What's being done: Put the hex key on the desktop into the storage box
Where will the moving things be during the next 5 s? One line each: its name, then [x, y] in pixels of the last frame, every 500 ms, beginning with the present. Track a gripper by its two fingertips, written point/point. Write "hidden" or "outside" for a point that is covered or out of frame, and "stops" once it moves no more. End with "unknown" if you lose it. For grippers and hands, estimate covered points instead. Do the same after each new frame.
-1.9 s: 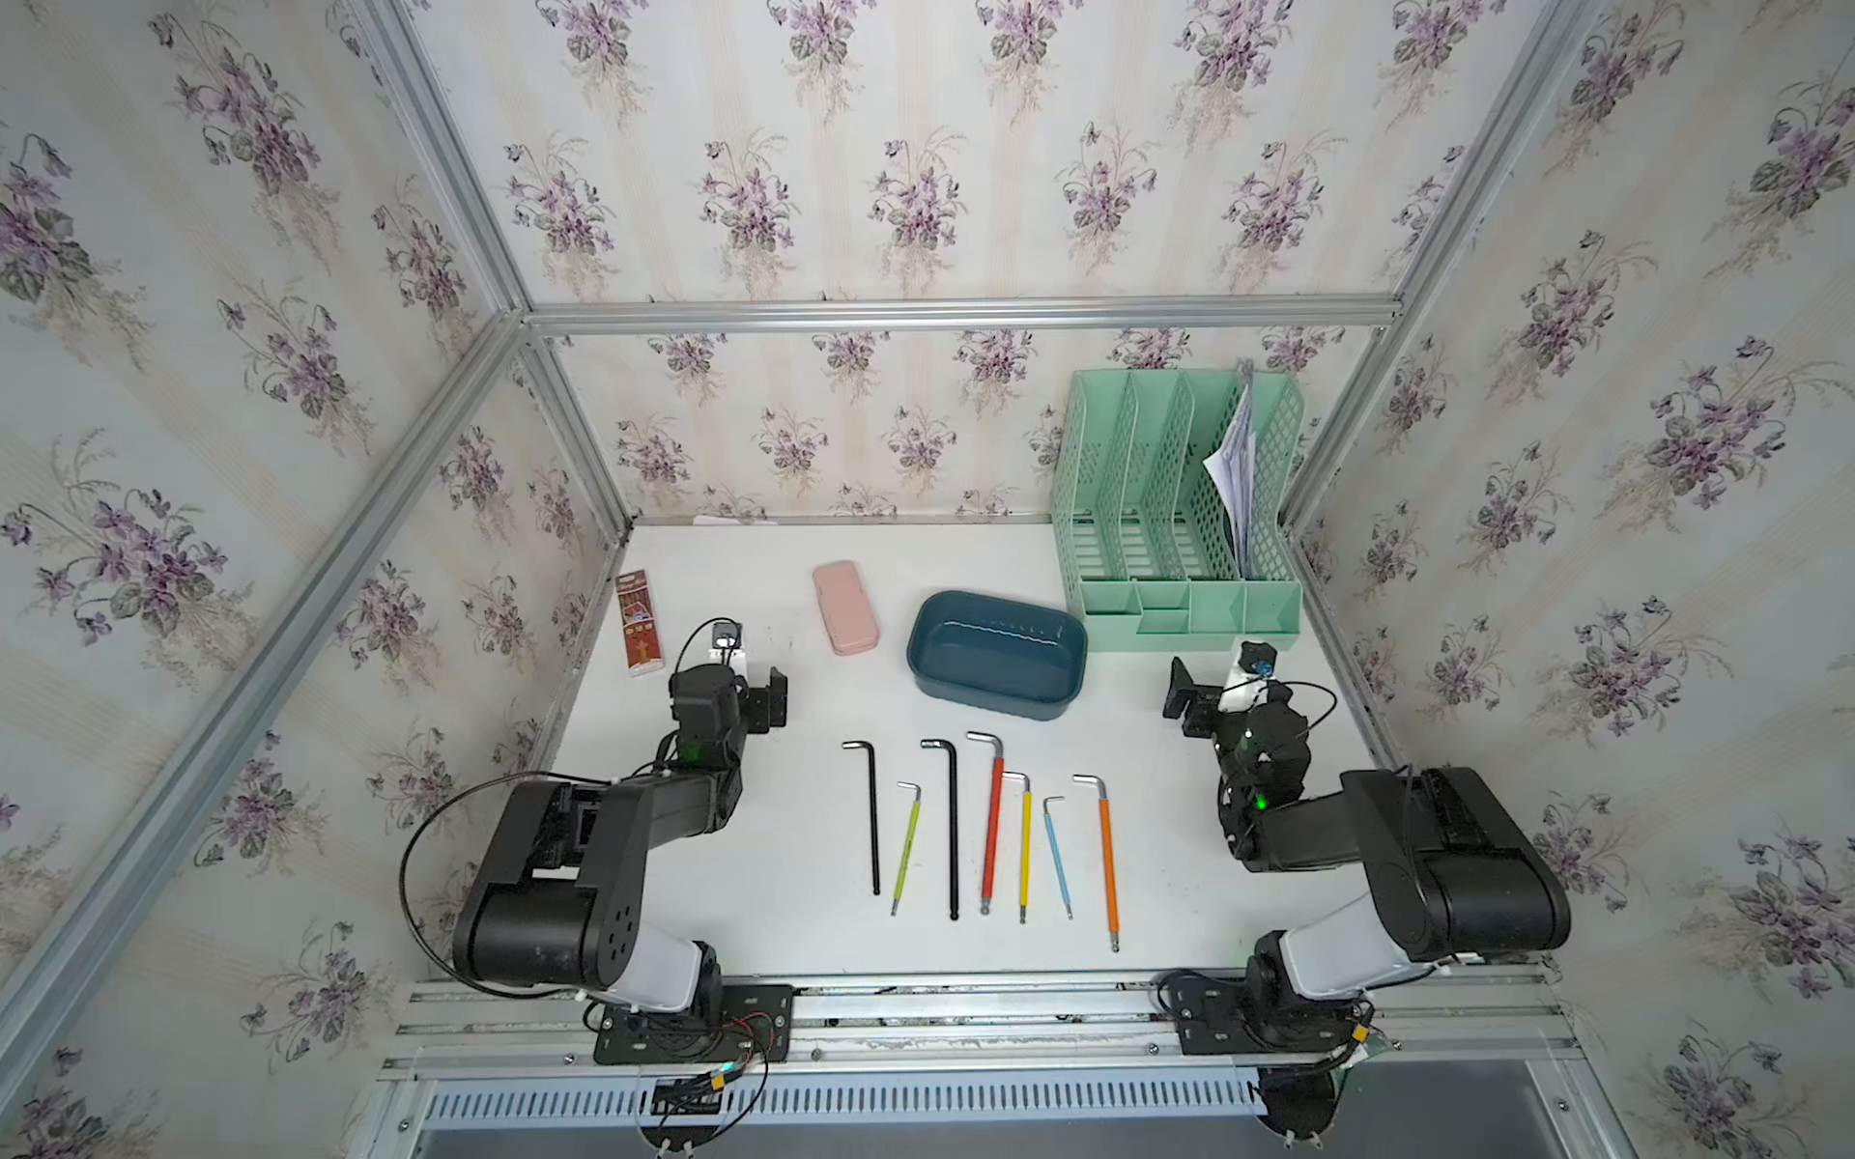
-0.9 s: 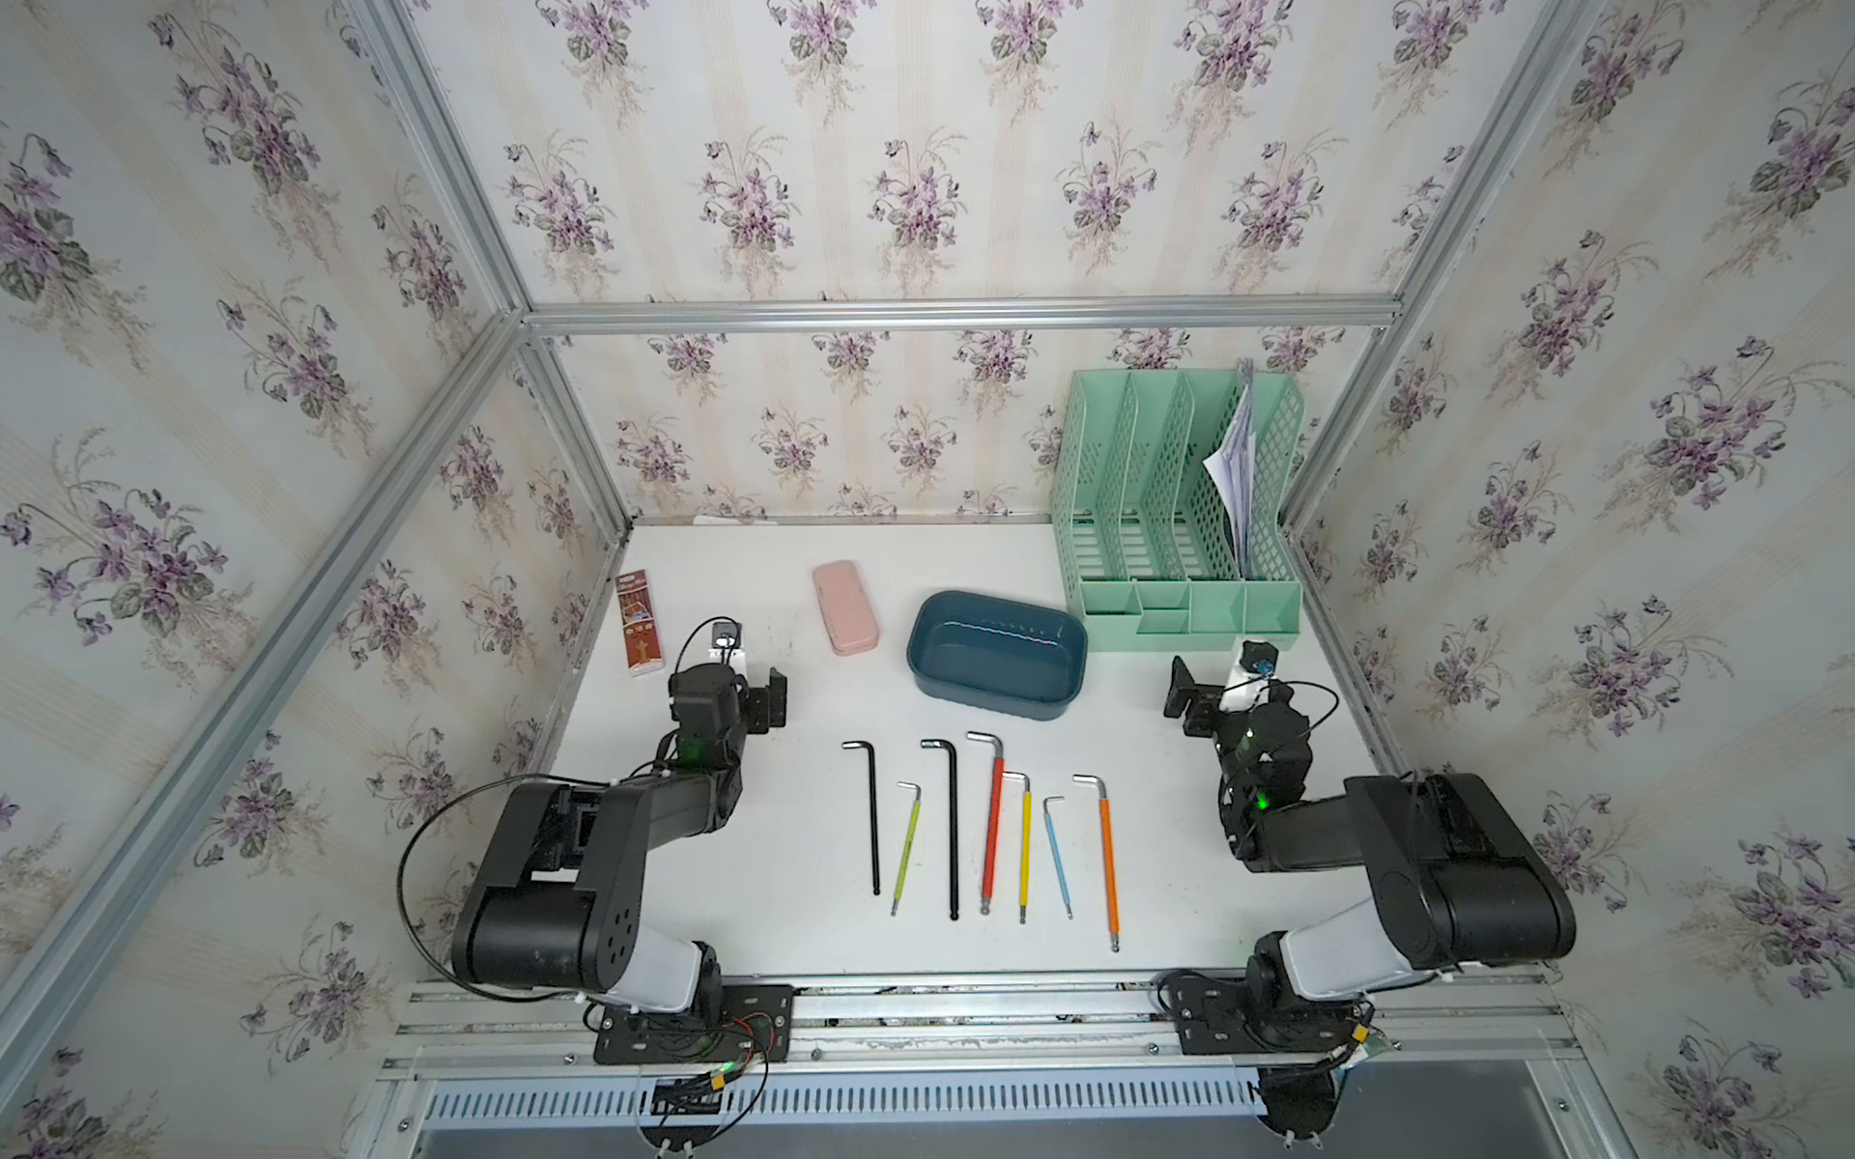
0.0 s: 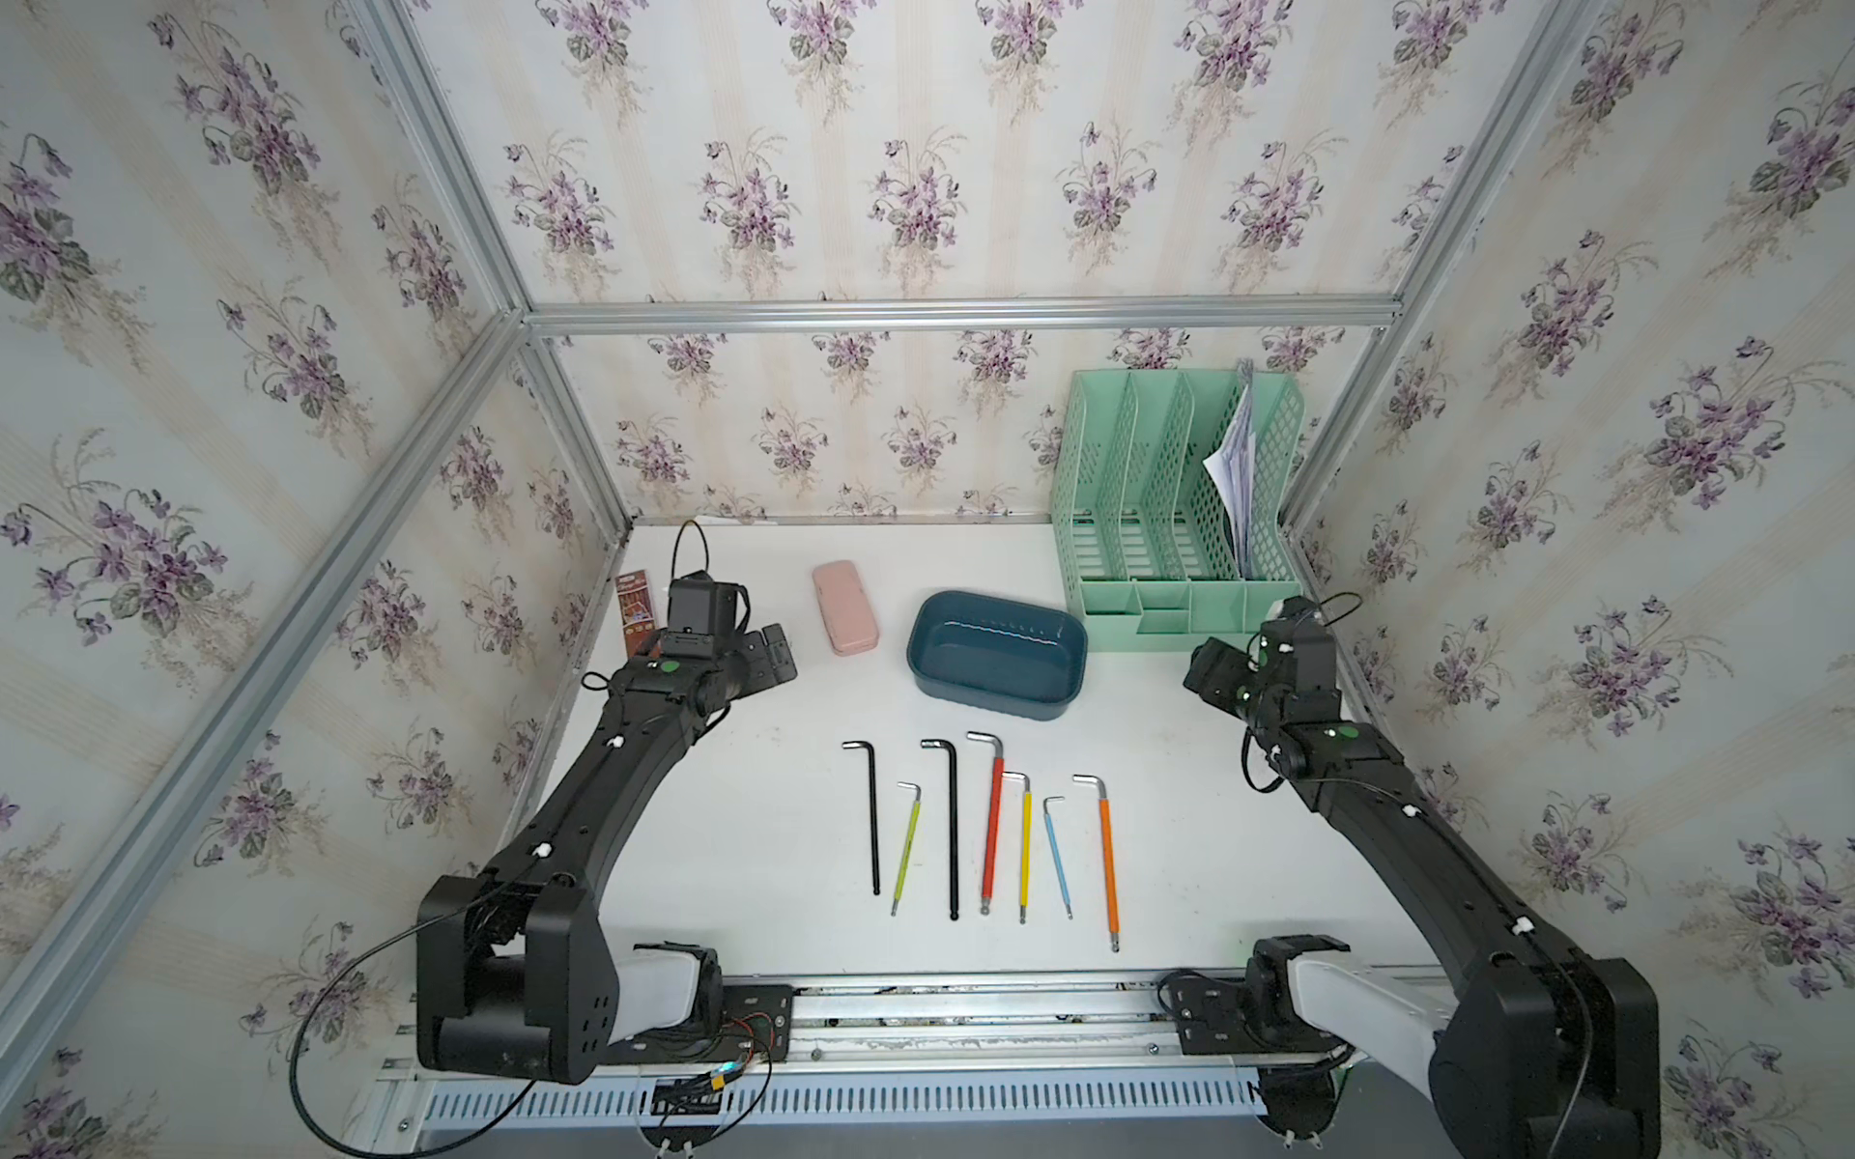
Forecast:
orange hex key: [1107, 855] [1107, 855] [1107, 855] [1107, 855] [1112, 855] [1113, 855] [1099, 808] [1087, 745] [1070, 701] [1057, 663] [1046, 625]
robot's left gripper: [712, 678]/[783, 653] [775, 715]/[844, 696] [787, 729]/[854, 710] [788, 732]/[854, 714] [780, 736]/[848, 718] [776, 743]/[845, 724] [781, 718]/[848, 697] [795, 694]/[860, 675] [805, 688]/[869, 668] [817, 672]/[879, 653] [820, 667]/[882, 649]
robot's right gripper: [1193, 653]/[1250, 680] [1105, 781]/[1157, 790] [1097, 835]/[1143, 839] [1095, 848]/[1133, 850] [1108, 851]/[1120, 852] [1108, 843]/[1112, 843] [1094, 791]/[1100, 793] [1083, 730]/[1089, 731] [1065, 683]/[1070, 683] [1056, 650]/[1062, 651] [1043, 610]/[1048, 610]

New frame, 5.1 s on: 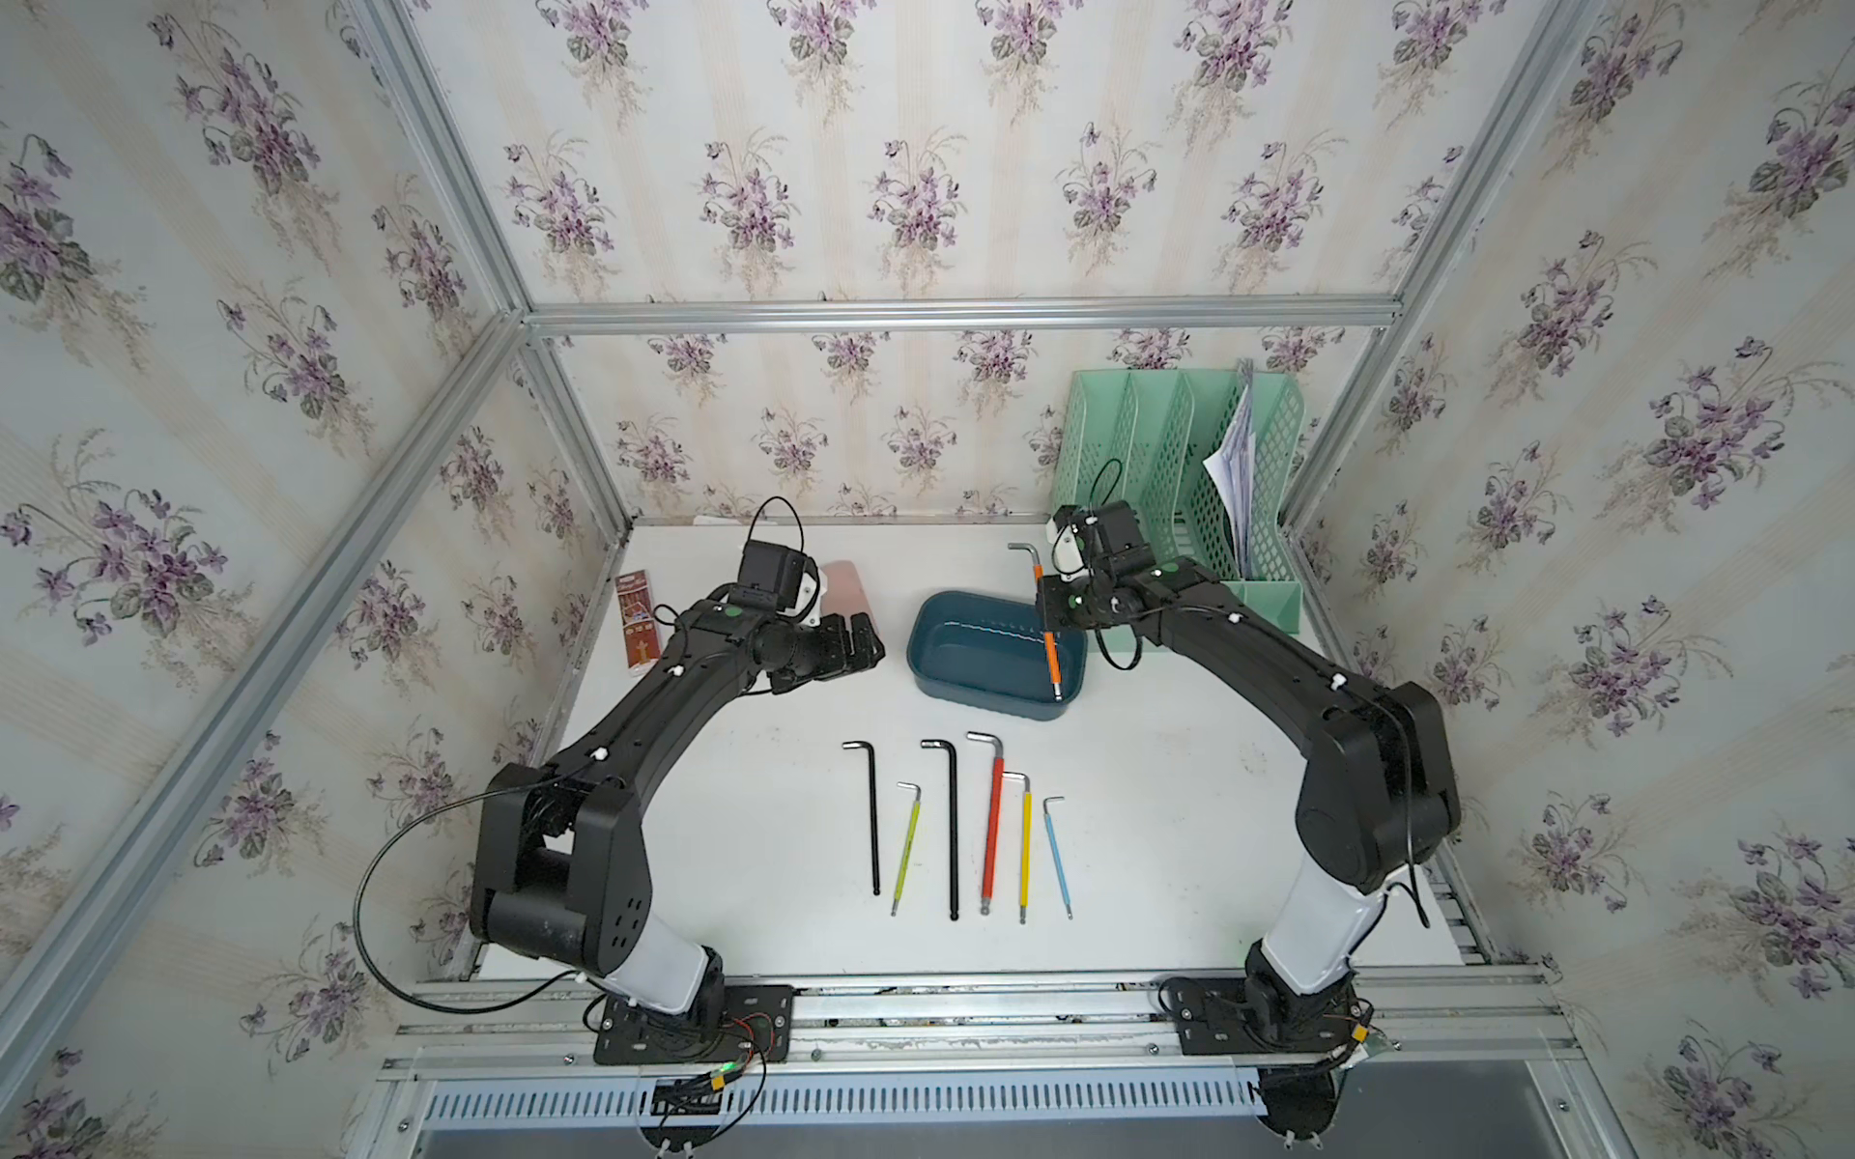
orange hex key: [1043, 617] [1023, 597] [1020, 607] [1017, 627] [1010, 646] [1000, 664] stops
robot's right gripper: [1037, 605]/[1042, 605] [1013, 585]/[1017, 584] [1009, 596]/[1014, 594] [1005, 619]/[1009, 616] [1004, 637]/[1008, 634] [996, 654]/[1014, 640] [1015, 626]/[1038, 617] [1062, 700]/[1085, 698] [1073, 747]/[1096, 748] [1071, 771]/[1094, 774] [1062, 810]/[1087, 814]

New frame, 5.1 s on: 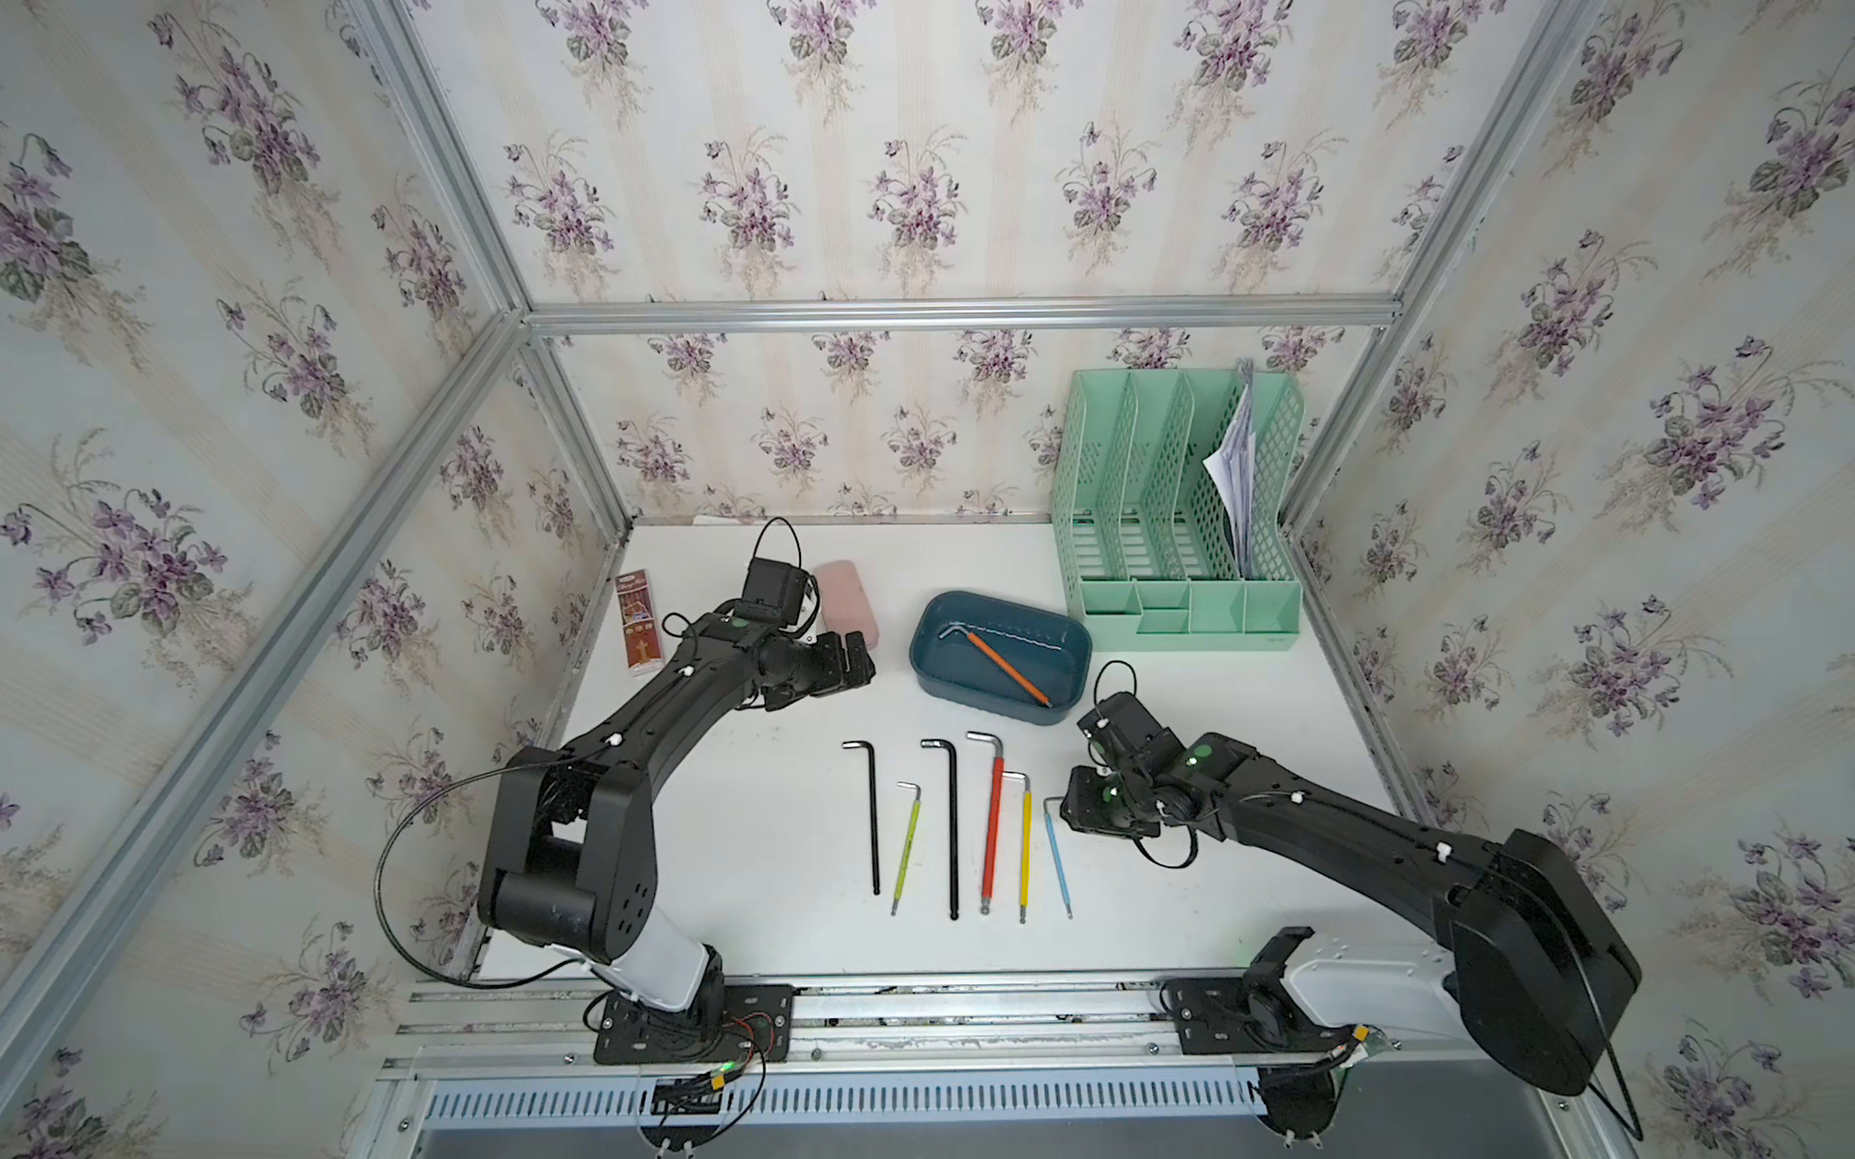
light blue hex key: [1058, 855] [1058, 855] [1059, 855] [1063, 855] [1058, 855] [1058, 855] [1075, 843] [1068, 802] [1061, 767] [1047, 719] [1036, 675]
robot's right gripper: [1061, 813]/[1087, 817] [1045, 839]/[1073, 842] [1047, 850]/[1074, 850] [1052, 849]/[1079, 848] [1047, 848]/[1057, 848] [1050, 835]/[1053, 835] [1071, 823]/[1074, 823] [1063, 780]/[1067, 780] [1056, 747]/[1060, 747] [1042, 698]/[1045, 697] [1031, 646]/[1034, 646]

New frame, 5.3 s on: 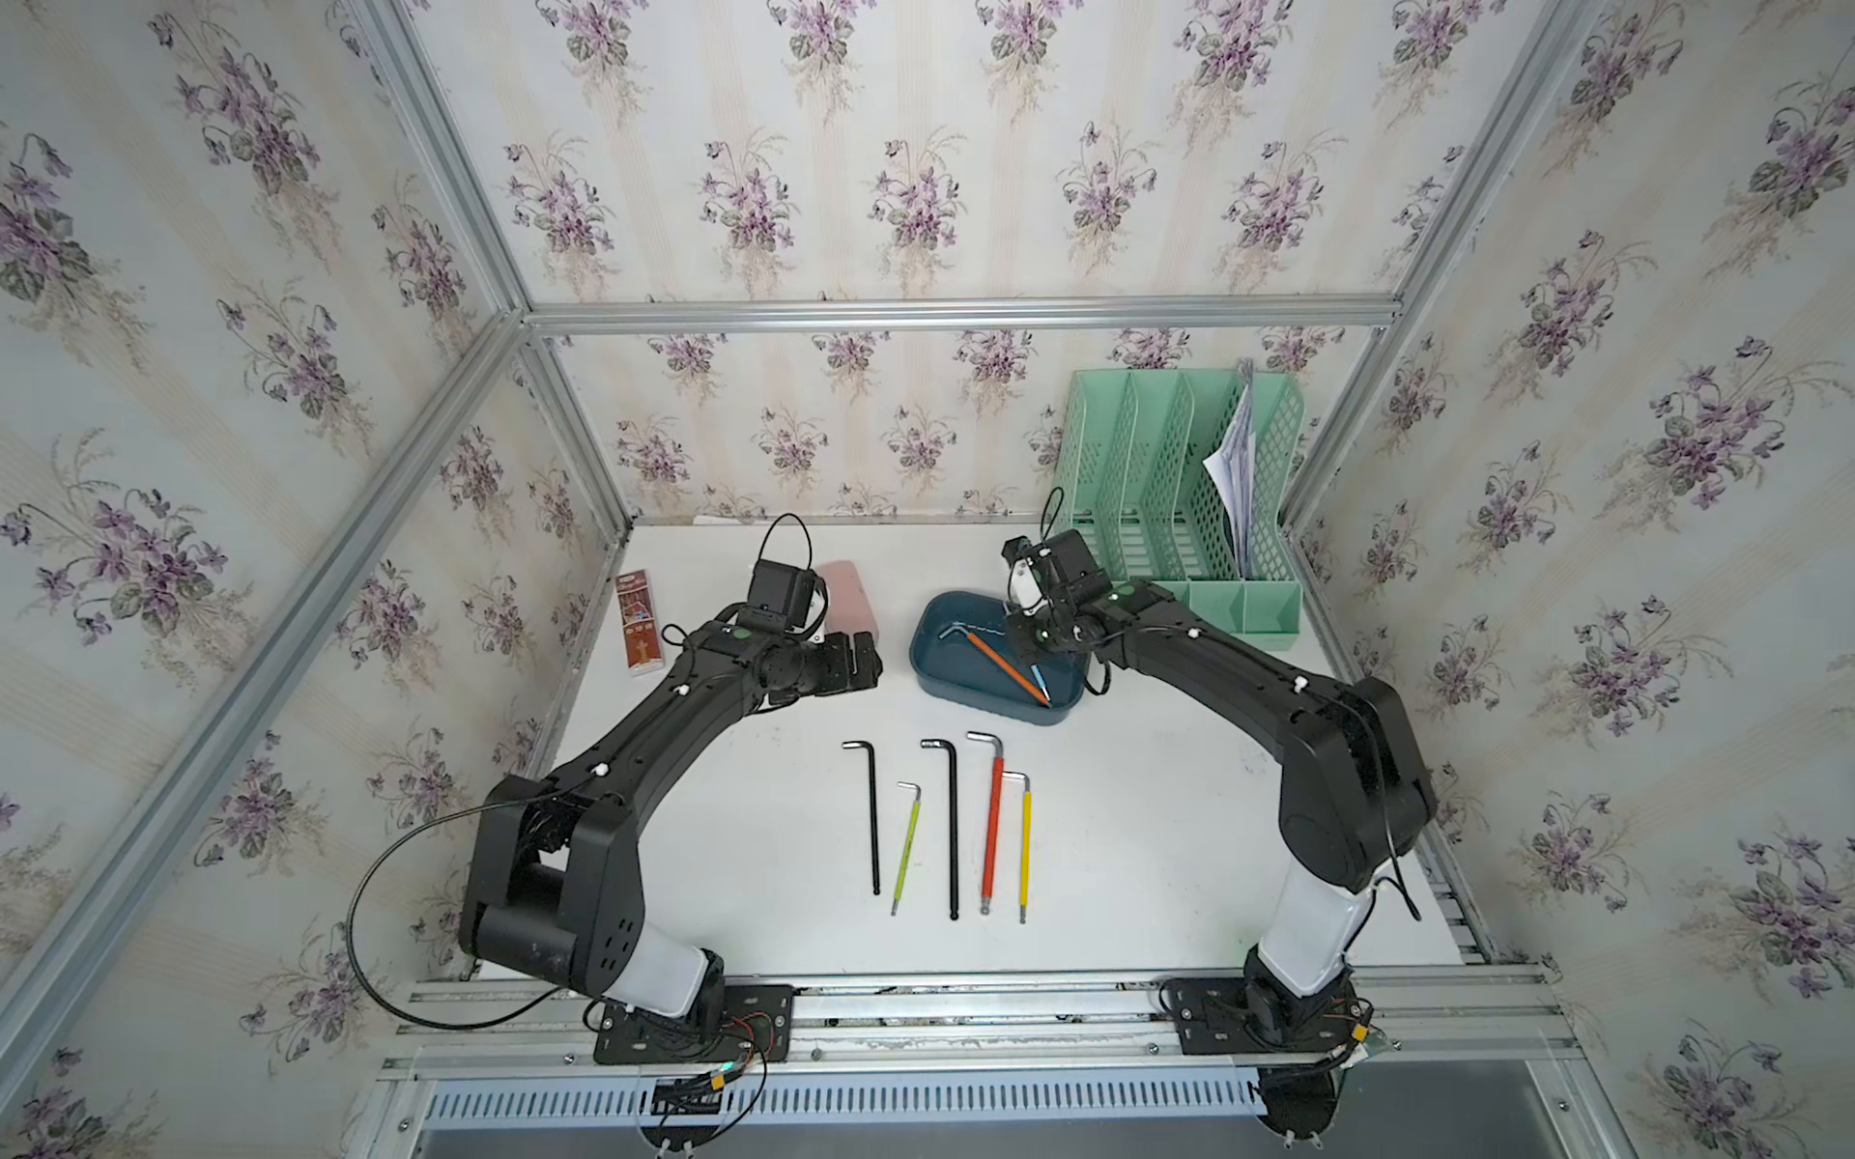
light blue hex key: [1029, 649] [1017, 661] [1005, 673] stops
robot's left gripper: [815, 680]/[880, 668] [814, 682]/[879, 670] [825, 689]/[887, 672] [793, 715]/[864, 696] [743, 735]/[821, 720] [798, 690]/[870, 688] [791, 704]/[863, 704] stops
robot's right gripper: [1015, 634]/[1017, 633] [1001, 644]/[1003, 643] [999, 668]/[1019, 656] [1006, 598]/[1036, 588] [991, 681]/[1017, 676] [1015, 747]/[1046, 746] [1021, 809]/[1055, 808] [1015, 818]/[1049, 815] [1018, 821]/[1053, 820] [1015, 851]/[1048, 848] [1024, 856]/[1047, 854]

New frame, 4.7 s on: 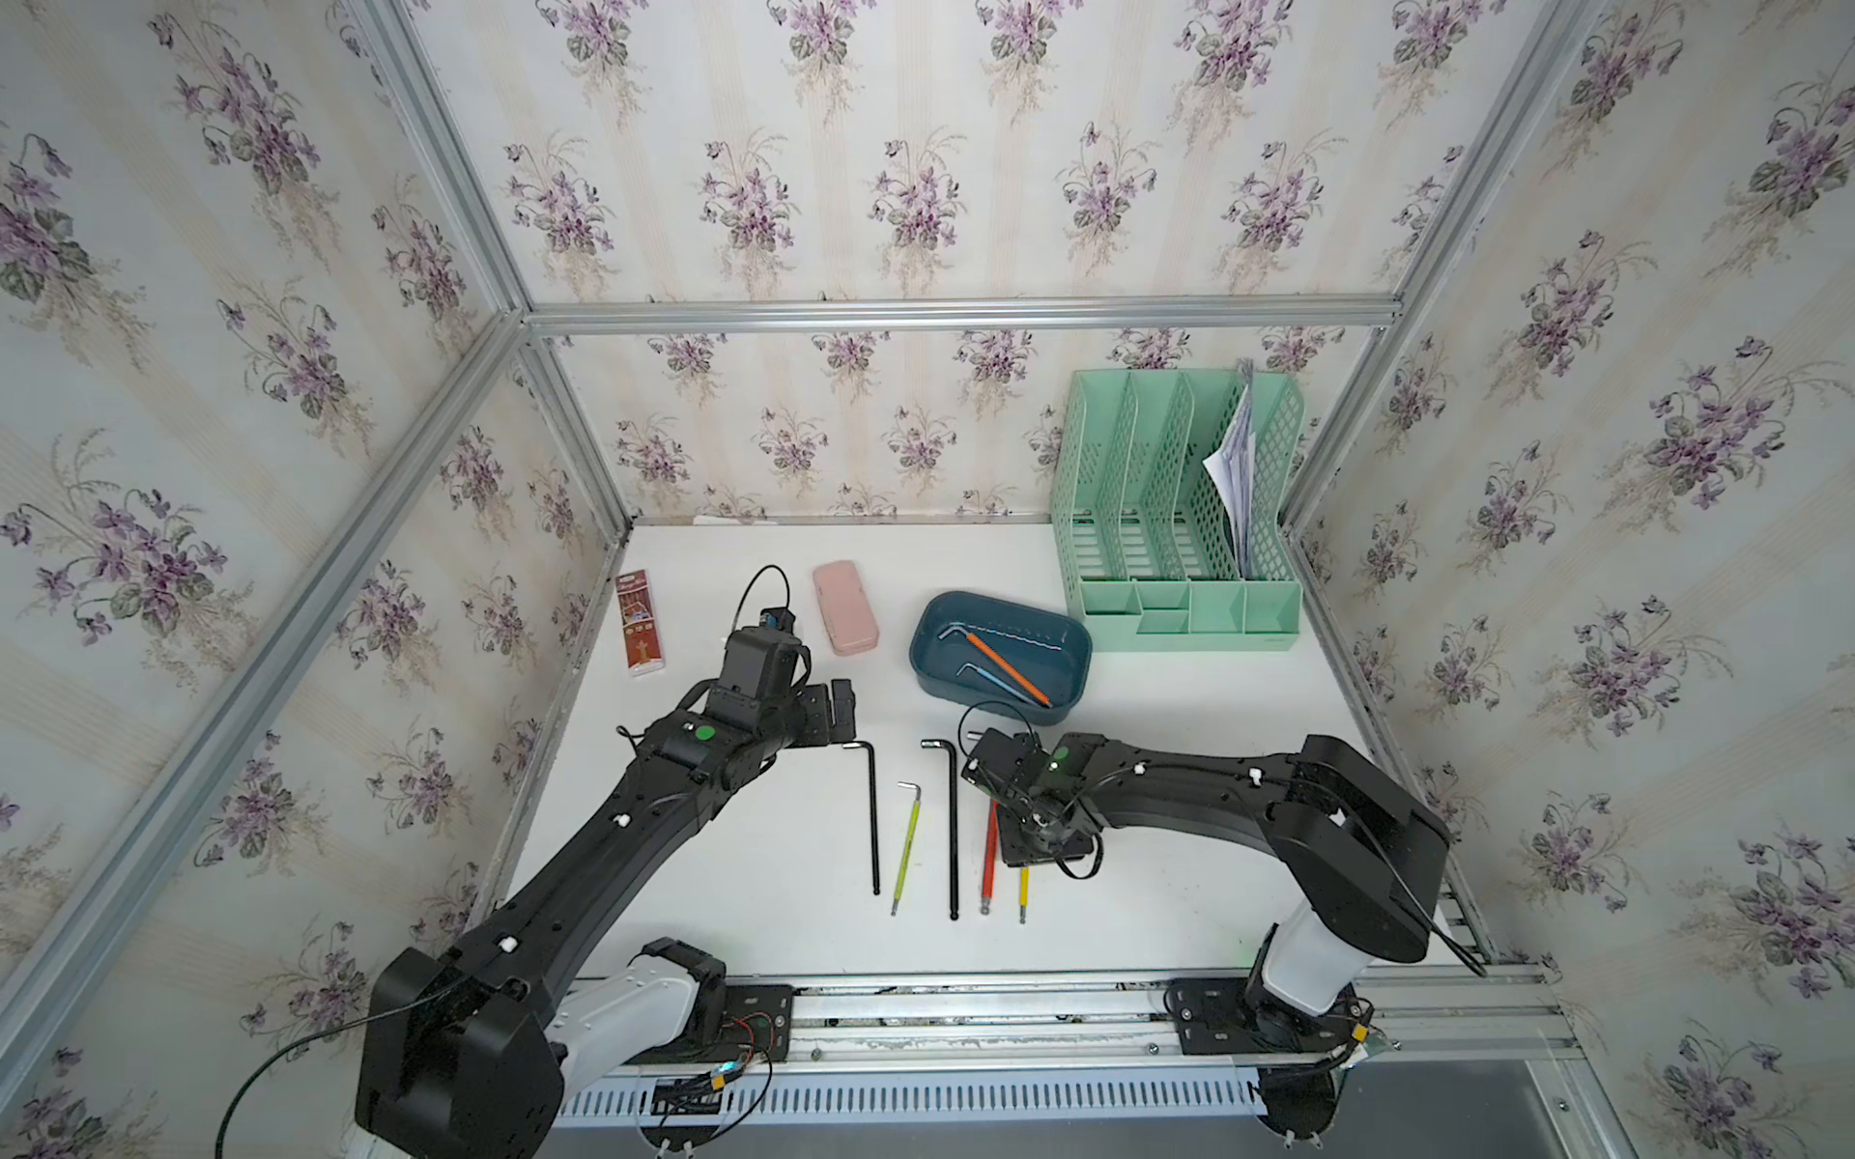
yellow hex key: [1023, 843] [1023, 843] [1029, 843] [1058, 840] [1059, 840] [1061, 840] [1058, 814] [1052, 789] [1047, 766] [1043, 735] [1037, 689]
robot's right gripper: [1017, 853]/[1048, 850] [1027, 854]/[1047, 852] [1029, 829]/[1055, 829] [1047, 838]/[1077, 837] [1053, 843]/[1076, 843] [1057, 831]/[1061, 831] [1054, 800]/[1058, 799] [1044, 766]/[1048, 766] [1040, 747]/[1044, 746] [1036, 726]/[1040, 725] [1026, 677]/[1029, 676]

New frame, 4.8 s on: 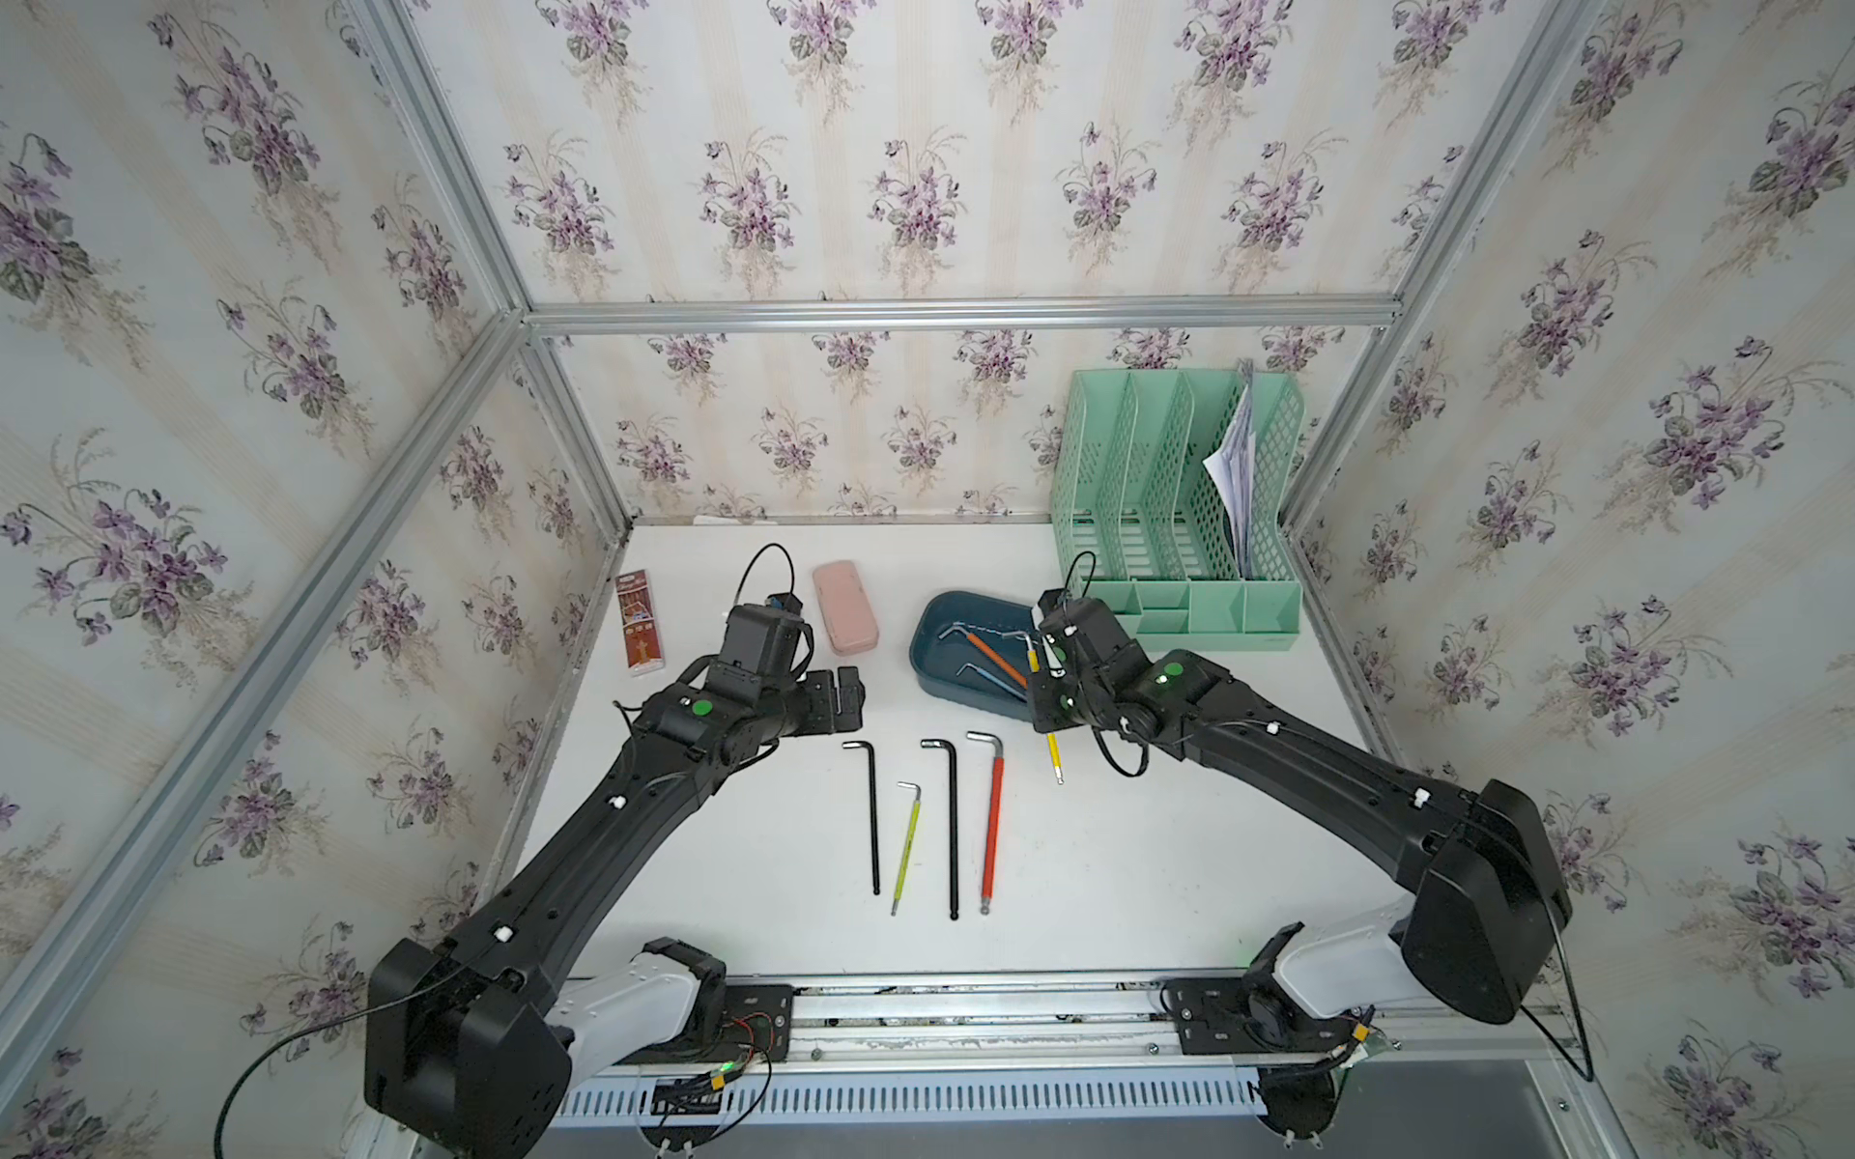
yellow hex key: [1043, 707] [1027, 661] [1016, 631] [1012, 628] [1009, 653] [1003, 669] stops
robot's left gripper: [788, 699]/[861, 693] [797, 691]/[869, 685] [801, 712]/[871, 704] [796, 720]/[866, 710] [794, 724]/[864, 713] [818, 695]/[887, 683] [853, 667]/[918, 661] [860, 650]/[923, 644] stops
robot's right gripper: [1034, 694]/[1039, 693] [1018, 650]/[1022, 649] [1009, 620]/[1012, 618] [999, 618]/[1002, 615] [1001, 645]/[1004, 643] [999, 643]/[1021, 629] [1034, 677]/[1070, 673] [1000, 795]/[1055, 791] [987, 824]/[1043, 818] [1012, 811]/[1068, 807] [992, 807]/[1040, 798]

